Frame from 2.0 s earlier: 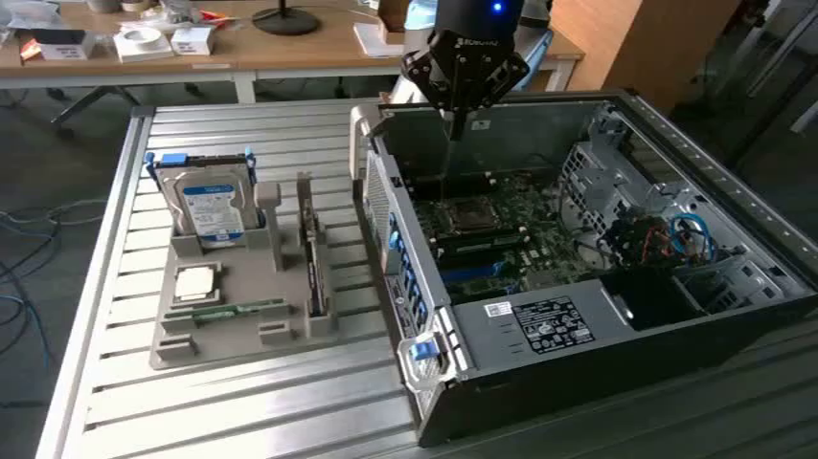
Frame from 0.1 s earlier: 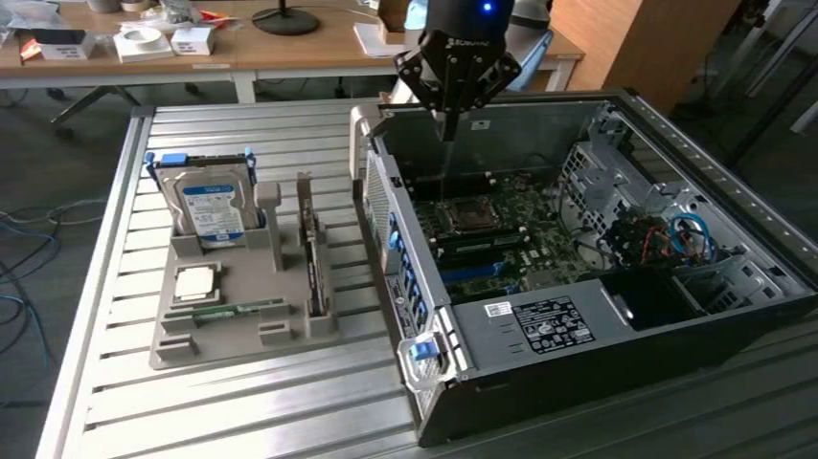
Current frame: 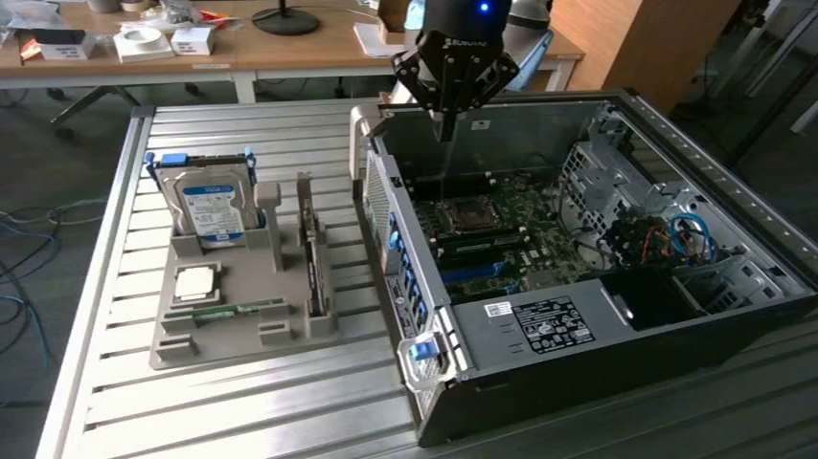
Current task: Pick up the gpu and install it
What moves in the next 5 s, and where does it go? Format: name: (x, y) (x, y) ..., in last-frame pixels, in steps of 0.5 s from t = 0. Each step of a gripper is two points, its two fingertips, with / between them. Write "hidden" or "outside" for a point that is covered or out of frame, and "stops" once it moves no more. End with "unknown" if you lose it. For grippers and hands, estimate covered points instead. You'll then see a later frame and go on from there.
gripper: (444, 136)/(443, 136) (432, 137)/(432, 137) (421, 139)/(421, 139) (411, 141)/(410, 141) (401, 142)/(400, 142) (391, 144)/(390, 144) (382, 146)/(382, 146) (379, 146)/(379, 146) (369, 148)/(369, 148) (363, 150)/(362, 150) (356, 151)/(355, 151)

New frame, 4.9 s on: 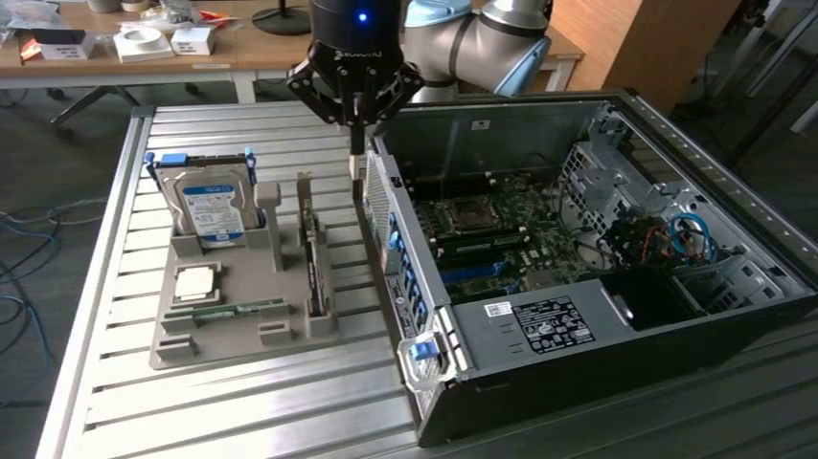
gripper: (357, 151)/(357, 151) (349, 153)/(349, 153) (343, 154)/(342, 154) (339, 155)/(339, 155) (329, 156)/(329, 156) (321, 158)/(321, 158) (321, 162)/(321, 162) (321, 169)/(321, 169) (319, 177)/(318, 177) (316, 183)/(315, 183) (314, 187)/(313, 187)

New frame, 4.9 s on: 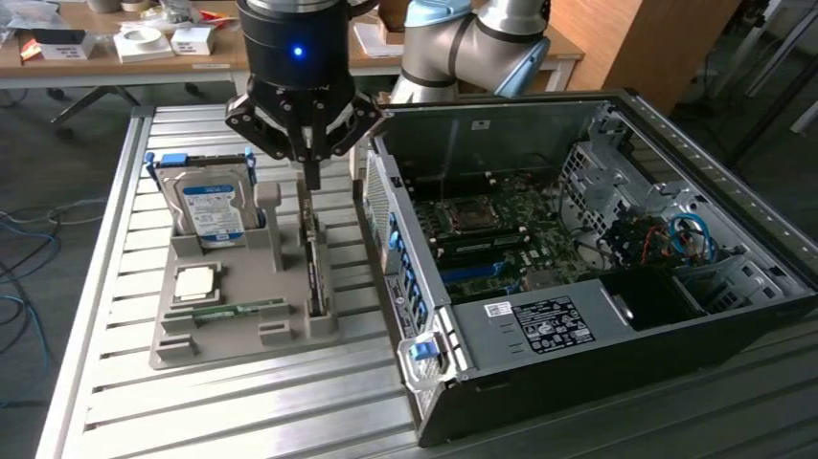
gripper: (314, 187)/(313, 187) (313, 189)/(313, 189) (313, 189)/(312, 189) (312, 190)/(311, 190) (312, 190)/(311, 190) (312, 190)/(311, 190) (321, 189)/(302, 191) (328, 188)/(295, 191) (328, 194)/(296, 197) (328, 200)/(297, 203) (329, 207)/(297, 209)

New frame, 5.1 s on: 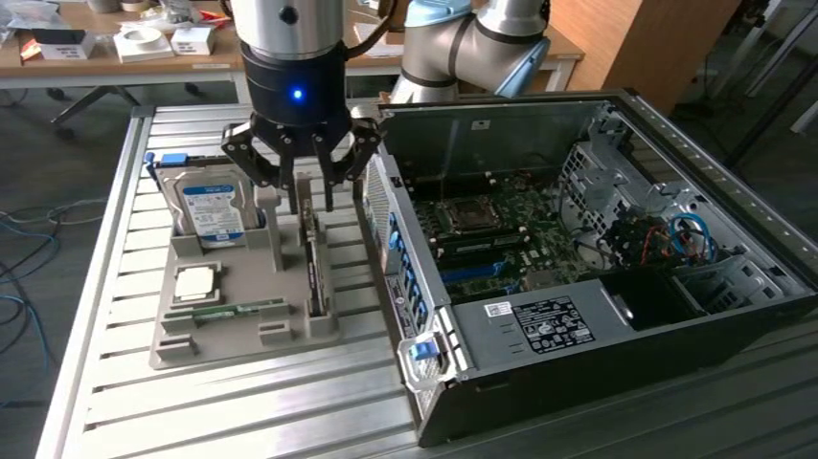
gripper: (329, 208)/(298, 211) (329, 214)/(299, 217) (329, 217)/(299, 219) (329, 217)/(298, 219) (328, 216)/(298, 218) (327, 216)/(297, 219) (322, 217)/(292, 220) (322, 219)/(292, 222) (322, 224)/(293, 227) stops

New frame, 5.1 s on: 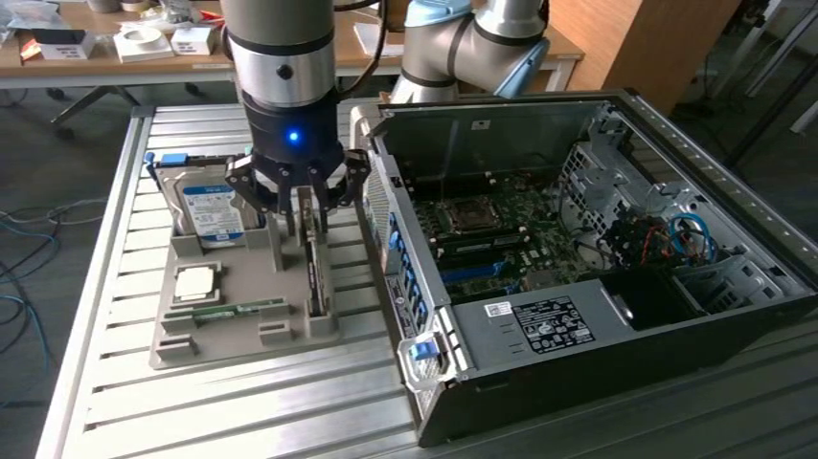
gripper: (324, 229)/(295, 232) (327, 229)/(298, 232) (327, 232)/(299, 235) (328, 238)/(300, 241) (328, 239)/(300, 242) (328, 241)/(300, 244) (328, 245)/(301, 248) (329, 249)/(301, 252) stops

